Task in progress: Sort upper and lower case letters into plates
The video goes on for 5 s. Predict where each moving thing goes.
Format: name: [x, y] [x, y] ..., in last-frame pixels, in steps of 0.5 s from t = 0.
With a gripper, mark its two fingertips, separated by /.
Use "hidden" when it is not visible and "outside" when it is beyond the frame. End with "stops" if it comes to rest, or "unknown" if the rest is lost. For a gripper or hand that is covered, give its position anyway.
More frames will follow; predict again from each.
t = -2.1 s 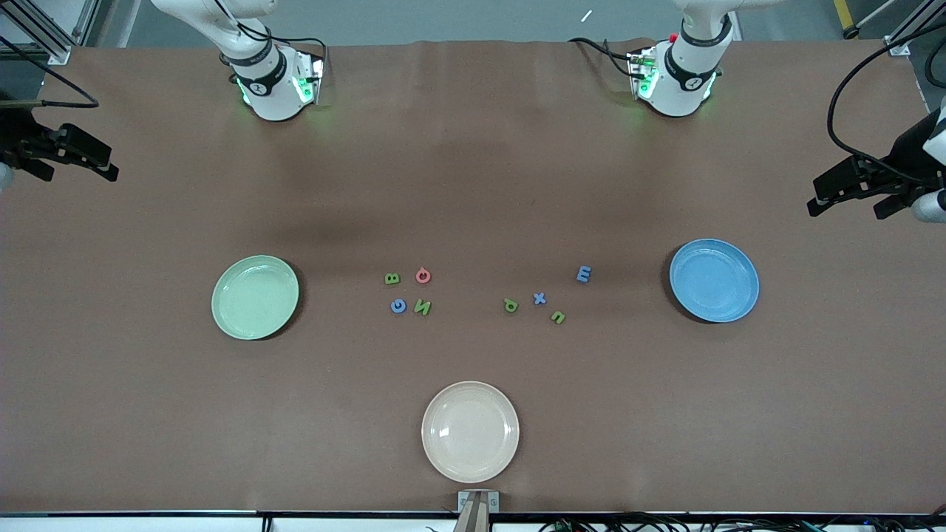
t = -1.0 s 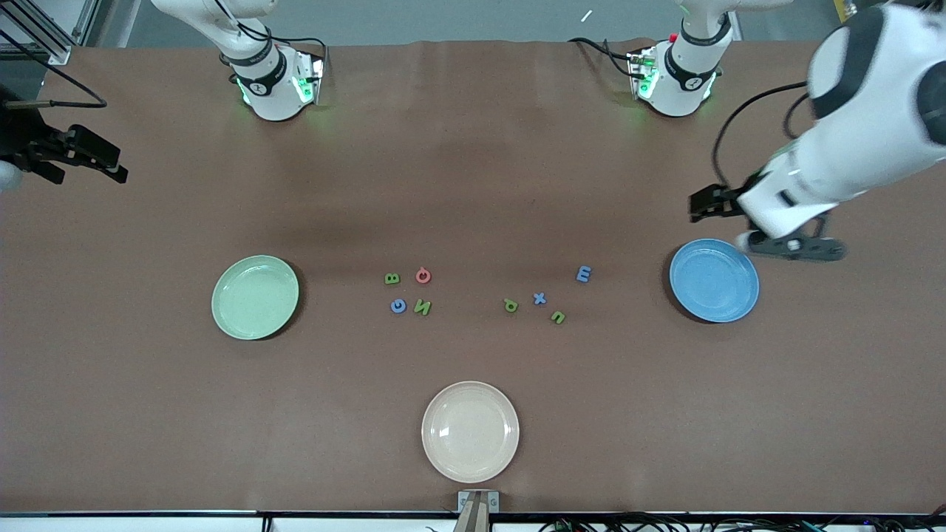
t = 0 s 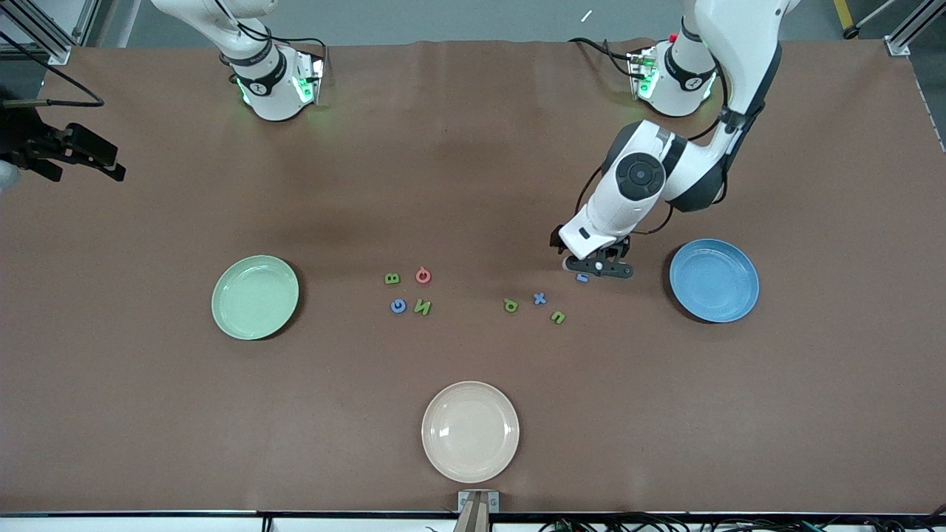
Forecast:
blue letter E: [584, 273] hidden hidden hidden hidden hidden hidden hidden hidden hidden [692, 266]
robot's left gripper: [561, 251]/[600, 257] [563, 265]/[600, 272] [565, 272]/[590, 277] [575, 276]/[589, 280] [578, 279]/[589, 281] [621, 276]/[633, 278] [677, 265]/[689, 267] [692, 267]/[704, 269] [686, 268]/[700, 271] [688, 259]/[728, 274] [613, 254]/[654, 268]
robot's right gripper: [63, 176]/[122, 176] [56, 179]/[114, 180] [49, 188]/[108, 189] [76, 243]/[130, 243] [92, 248]/[141, 255] [208, 283]/[249, 302] [303, 303]/[336, 326] [360, 302]/[389, 327] [372, 297]/[397, 319] [381, 298]/[400, 316] [388, 299]/[404, 315]

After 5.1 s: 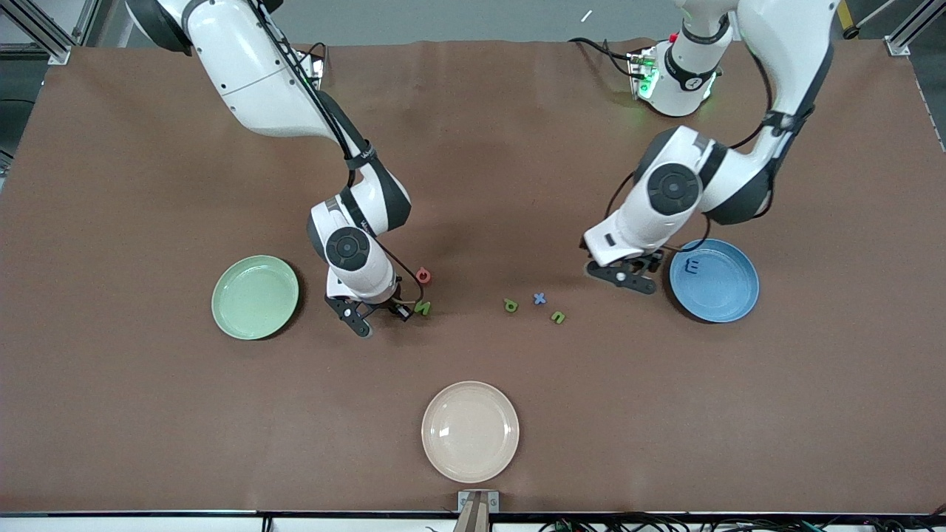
robot's left gripper: [590, 256]/[630, 269] [544, 287]/[584, 291] [543, 310]/[579, 295] [543, 321]/[571, 296] [545, 335]/[569, 306] [543, 330]/[560, 309] [544, 329]/[558, 313] [545, 330]/[559, 313] [552, 329]/[559, 321] [562, 329]/[570, 321] [608, 308]/[618, 303]
robot's right gripper: [388, 300]/[403, 315] [384, 308]/[394, 318] [336, 318]/[347, 327] [274, 306]/[287, 313] [257, 297]/[270, 303] [262, 292]/[274, 298] [265, 287]/[278, 293] [253, 283]/[283, 296] [204, 282]/[245, 294] [126, 274]/[176, 277] [77, 261]/[132, 264]

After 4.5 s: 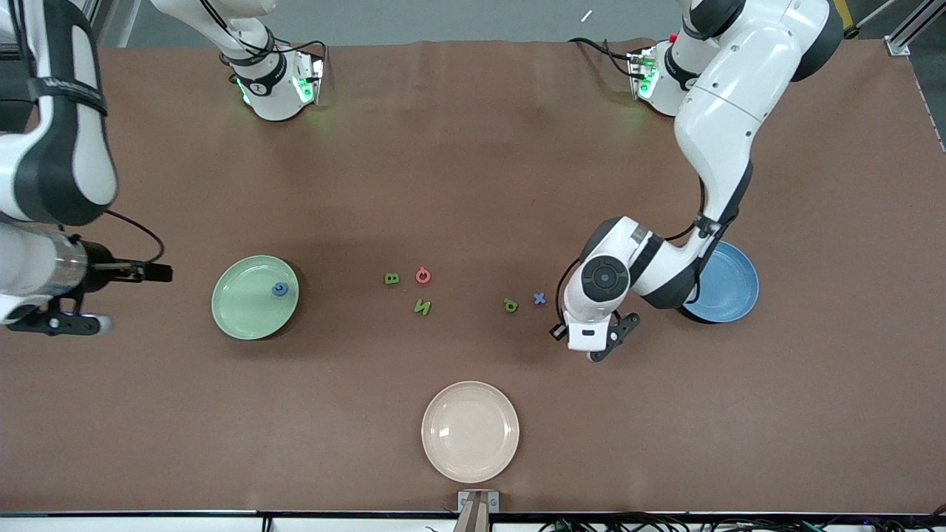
robot's left gripper: [566, 328]/[574, 320] [613, 305]/[623, 300] [673, 277]/[684, 277] [694, 273]/[705, 275] [705, 273]/[716, 276] [703, 273]/[714, 276] [698, 273]/[734, 285] [648, 267]/[688, 280] [561, 262]/[601, 267] [527, 276]/[565, 276] [525, 283]/[563, 282]
robot's right gripper: [118, 272]/[169, 275] [75, 262]/[131, 265] [60, 264]/[118, 267] [55, 248]/[114, 250] [57, 224]/[116, 227] [49, 205]/[109, 208] [43, 185]/[104, 187] [40, 177]/[101, 179] [31, 166]/[92, 169] [41, 169]/[103, 168] [38, 164]/[101, 163]

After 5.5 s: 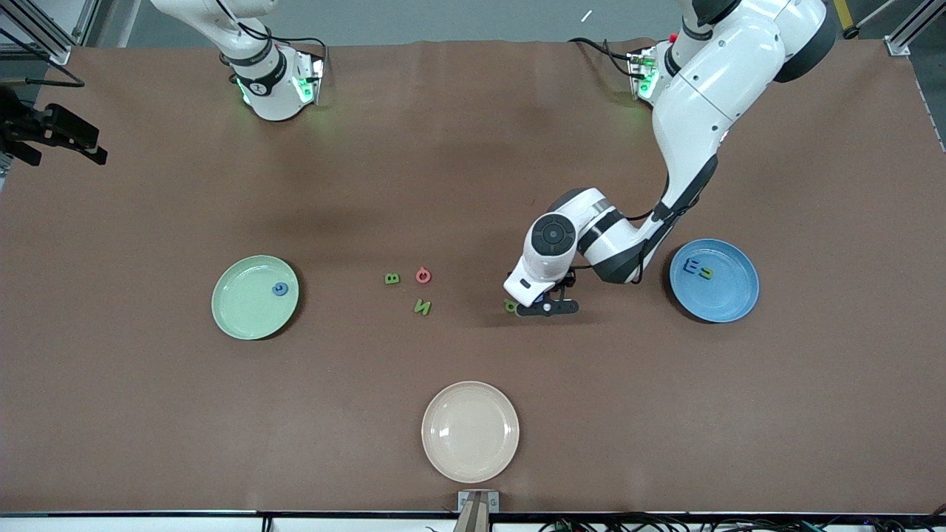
robot's left gripper: [521, 290]/[554, 288] [526, 293]/[548, 291] [532, 303]/[551, 302] [535, 306]/[549, 305] [537, 306]/[547, 305] [541, 309]/[551, 307] [571, 305]/[582, 303] [628, 289]/[639, 288] [691, 276]/[703, 277] [724, 276]/[735, 279] [718, 277]/[729, 280]

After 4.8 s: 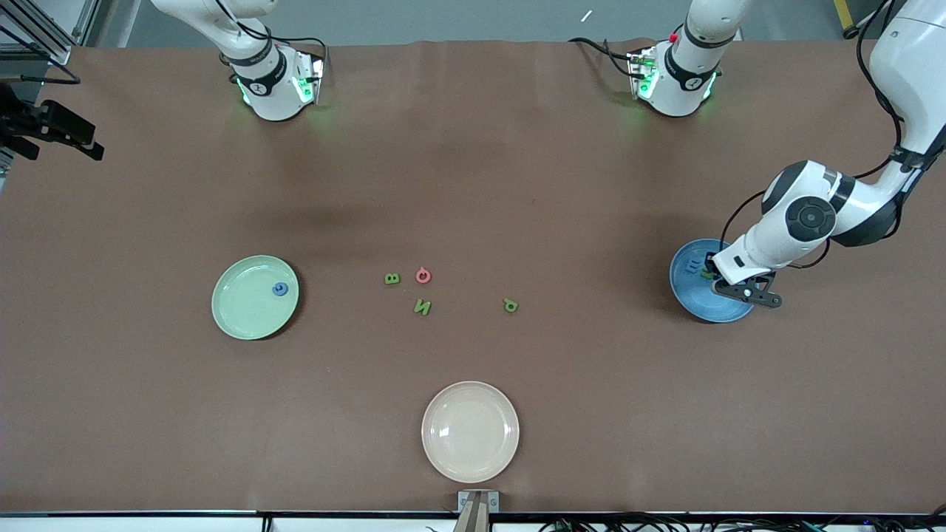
robot's left gripper: [718, 277]/[729, 280] [718, 277]/[729, 280] [709, 276]/[732, 283] [654, 266]/[694, 277] [557, 264]/[598, 267] [506, 276]/[545, 274] [494, 289]/[531, 285] [494, 292]/[526, 288] [498, 294]/[515, 292] [500, 296]/[515, 294] [504, 302]/[521, 299]
robot's right gripper: [40, 155]/[100, 155] [40, 155]/[100, 155] [40, 155]/[100, 155] [40, 155]/[100, 155] [46, 170]/[104, 170] [73, 232]/[125, 233] [129, 241]/[177, 252] [226, 247]/[261, 276] [326, 245]/[346, 279] [367, 254]/[380, 286] [378, 269]/[390, 300]

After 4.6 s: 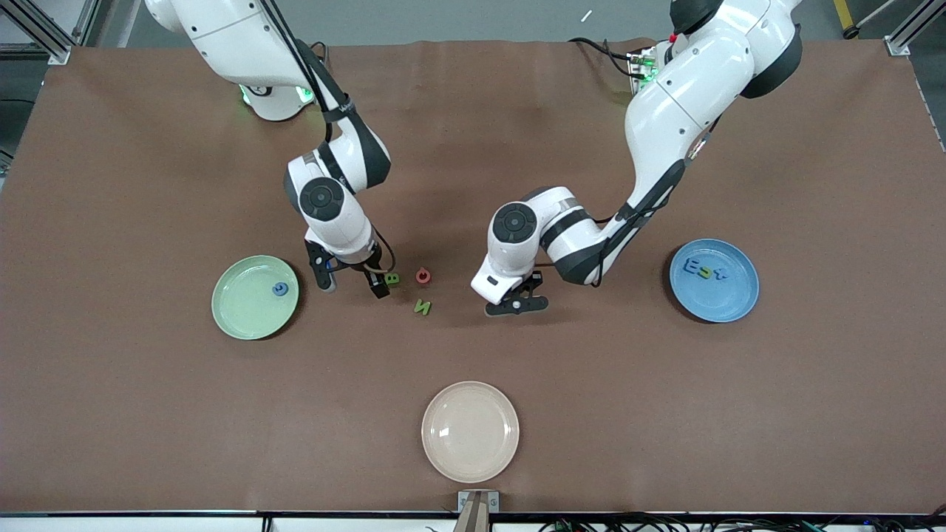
green letter B: [392, 278] hidden hidden hidden hidden hidden [253, 285] stops
robot's left gripper: [500, 296]/[515, 294] [504, 303]/[521, 300] [506, 303]/[518, 301] [511, 307]/[515, 306] [533, 318]/[537, 317] [595, 298]/[599, 297] [687, 275]/[692, 275] [716, 277]/[720, 277] [728, 282]/[732, 283] [734, 284]/[738, 286] [733, 285]/[744, 289]
robot's right gripper: [371, 257]/[384, 289] [380, 272]/[390, 300] [388, 273]/[395, 293] [389, 279]/[392, 288] [278, 289]/[284, 299] [230, 283]/[237, 291] [237, 278]/[251, 290] [248, 271]/[274, 298] [344, 268]/[376, 290] [395, 296]/[432, 307] [403, 302]/[433, 313]

